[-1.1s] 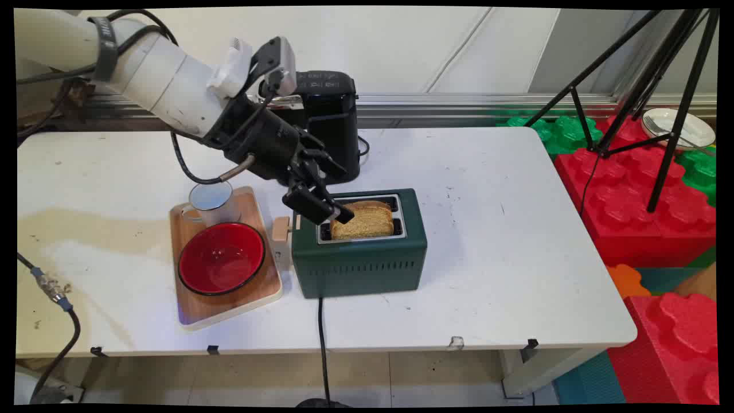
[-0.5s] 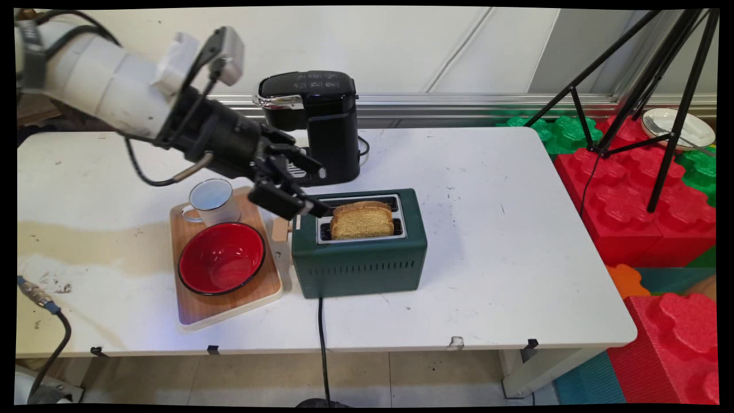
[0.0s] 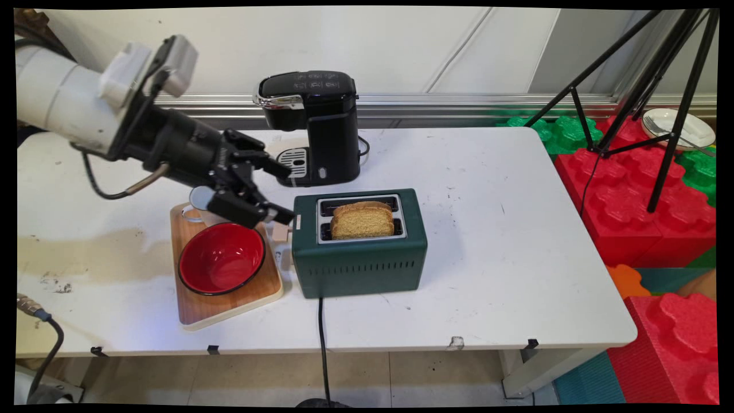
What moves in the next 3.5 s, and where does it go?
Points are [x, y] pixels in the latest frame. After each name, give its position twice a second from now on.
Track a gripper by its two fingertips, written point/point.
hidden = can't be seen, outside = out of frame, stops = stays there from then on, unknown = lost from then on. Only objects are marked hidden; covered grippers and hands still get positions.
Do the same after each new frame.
beige toaster lever: [281, 229] [281, 229] [281, 229] [281, 229] [281, 229] [281, 231] [283, 241] [284, 250]
black robot gripper: [290, 218]/[287, 173] [264, 220]/[264, 177] [264, 211]/[263, 185] [269, 215]/[269, 196] [274, 219]/[275, 208] [278, 225]/[280, 219] [281, 235]/[283, 229] [284, 245]/[286, 239]

